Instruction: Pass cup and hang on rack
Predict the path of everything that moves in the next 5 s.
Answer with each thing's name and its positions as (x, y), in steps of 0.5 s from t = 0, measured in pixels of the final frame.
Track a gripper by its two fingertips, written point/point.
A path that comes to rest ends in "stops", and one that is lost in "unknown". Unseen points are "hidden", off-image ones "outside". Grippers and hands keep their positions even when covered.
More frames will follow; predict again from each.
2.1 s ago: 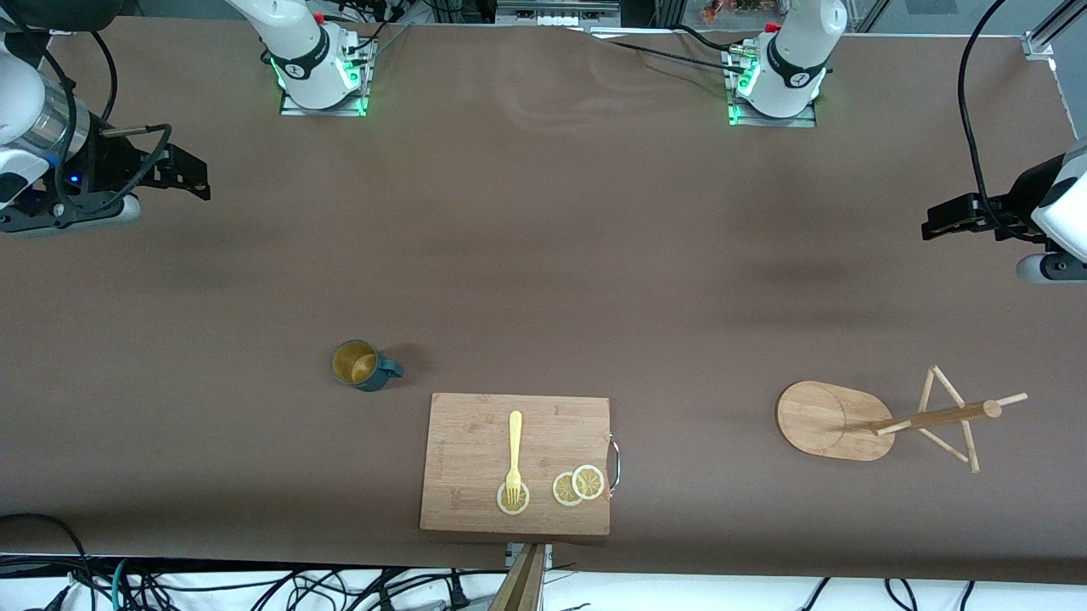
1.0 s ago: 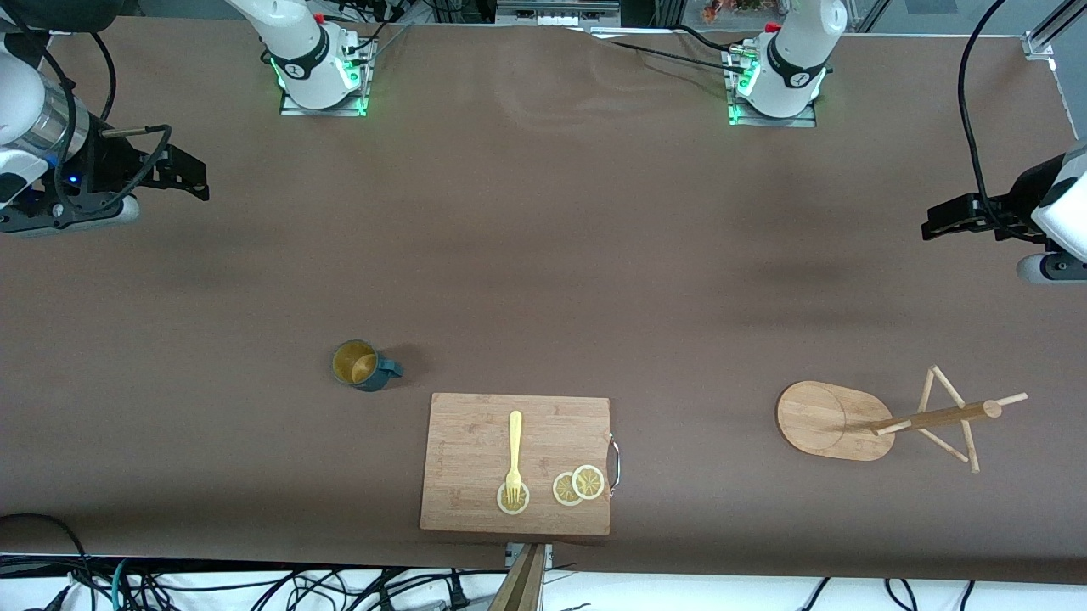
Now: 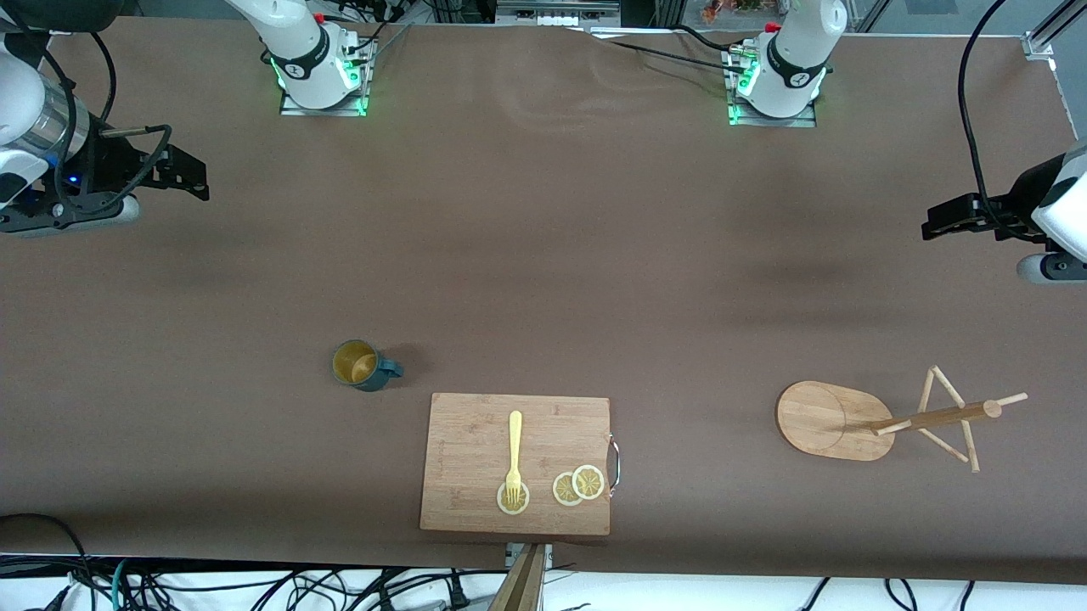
robot's right gripper: (138, 205)/(204, 195) (138, 205)/(204, 195) (134, 211)/(200, 202) (149, 227)/(213, 218) (169, 242)/(232, 232) (182, 255)/(242, 245) (191, 263)/(250, 252) (240, 315)/(293, 309) (296, 354)/(345, 352) (305, 364)/(351, 362) (326, 363)/(344, 363)

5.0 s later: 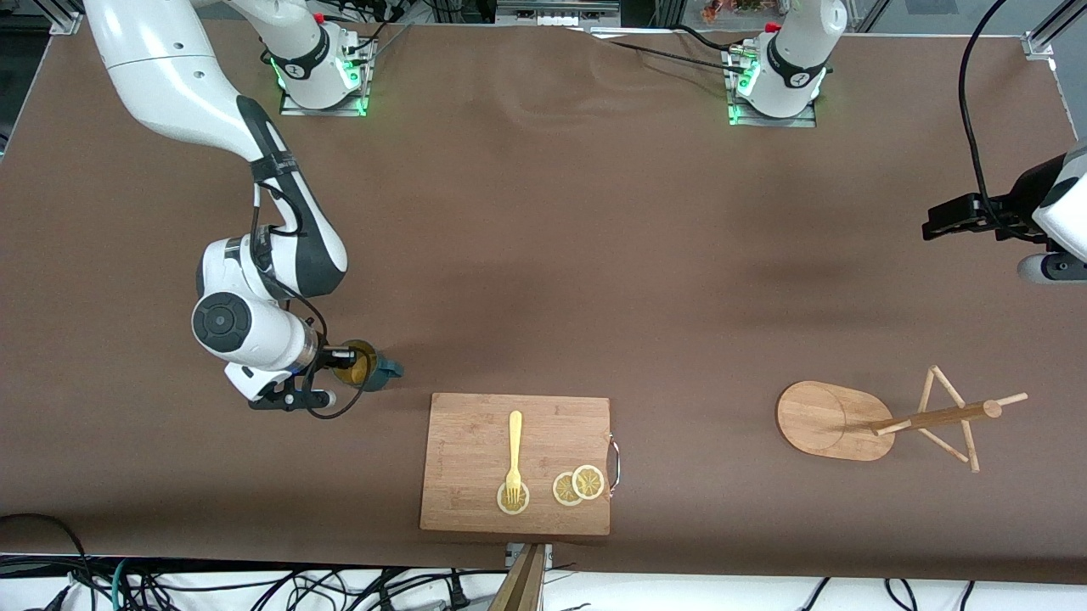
teal mug with yellow inside: (363, 365) (363, 365) (363, 365) (368, 365) (400, 361) (482, 344) (485, 341) (487, 339) (523, 328) (627, 270) (661, 246)
robot's right gripper: (326, 363)/(344, 363) (333, 363)/(345, 363) (337, 362)/(349, 362) (337, 362)/(349, 362) (365, 356)/(377, 356) (482, 307)/(493, 307) (465, 319)/(474, 319) (459, 325)/(460, 325) (489, 319)/(490, 319) (599, 255)/(601, 255) (634, 234)/(635, 234)

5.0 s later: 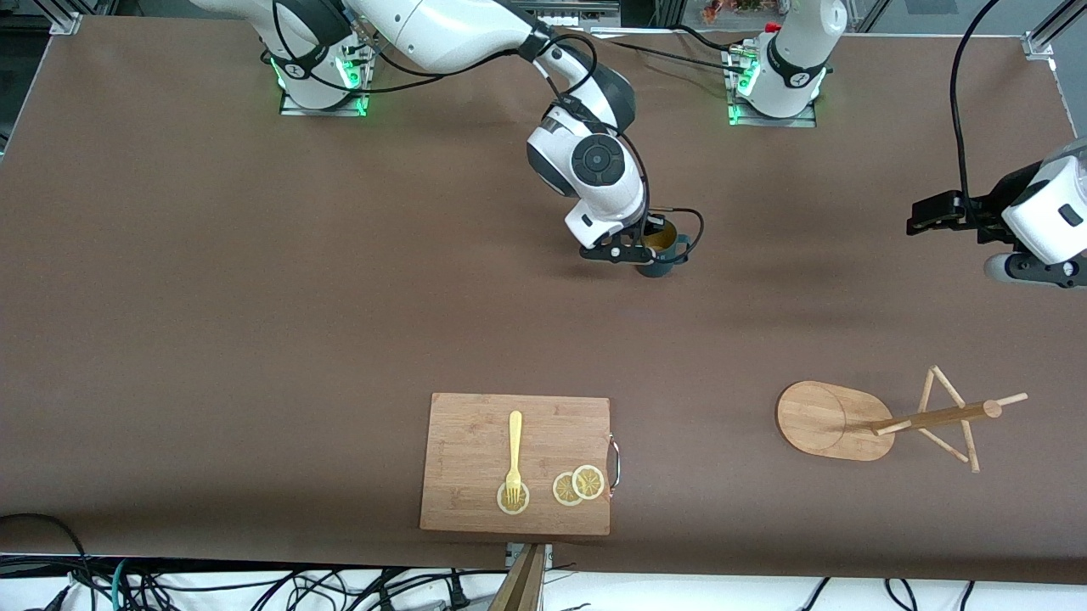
robot's left gripper: (911, 227)/(976, 234) (879, 209)/(930, 238) (829, 199)/(854, 244) (789, 207)/(797, 256) (747, 205)/(747, 252) (718, 216)/(718, 261) (700, 227)/(700, 270) (687, 232)/(688, 273) (677, 230)/(677, 271) (671, 246)/(671, 258) (675, 253)/(676, 263)
robot's right gripper: (634, 234)/(635, 234) (636, 230)/(637, 230) (635, 230)/(646, 230) (631, 230)/(653, 231) (510, 284)/(558, 289) (348, 308)/(406, 308) (235, 276)/(294, 269) (212, 264)/(273, 258) (198, 242)/(260, 234) (179, 233)/(242, 225) (164, 216)/(229, 208)

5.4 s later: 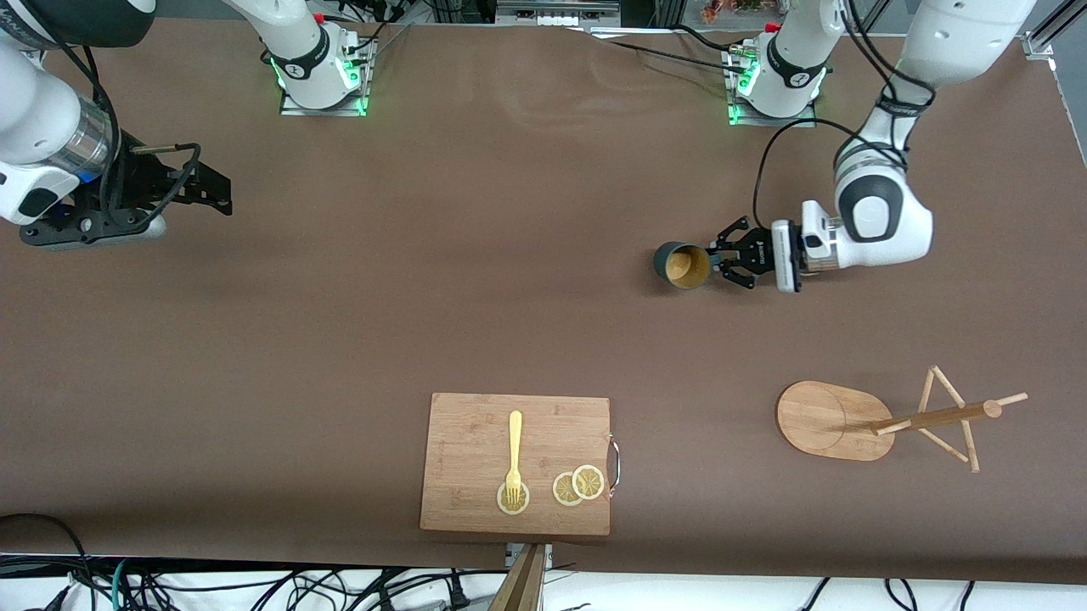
teal mug with yellow inside: (684, 265) (767, 275) (850, 285) (889, 320) (913, 356) (919, 362) (926, 368) (925, 374) stops
robot's left gripper: (697, 253)/(699, 263) (766, 234)/(767, 244) (858, 242)/(855, 247) (910, 296)/(901, 298) (923, 323)/(911, 323) (934, 327)/(922, 328) (932, 335)/(919, 335) (932, 339)/(920, 339) (941, 330)/(904, 331) (934, 270)/(902, 273) (932, 216)/(929, 226)
robot's right gripper: (162, 217)/(227, 210) (156, 227)/(223, 219) (152, 228)/(218, 221) (156, 228)/(223, 220) (156, 228)/(223, 220) (156, 229)/(223, 221) (148, 230)/(214, 224) (142, 236)/(207, 231) stops

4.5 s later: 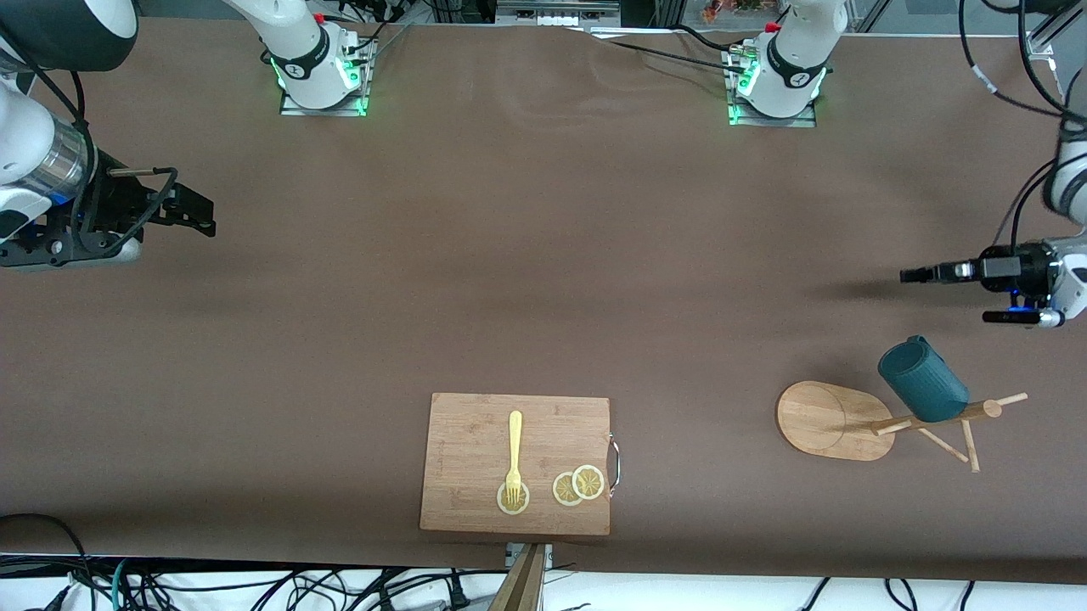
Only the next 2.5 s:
robot's left gripper: (934, 273)/(901, 277) (933, 217)/(928, 227) (902, 216)/(942, 222) (946, 225)/(1013, 232) (936, 203)/(1006, 203) (928, 211)/(997, 211)

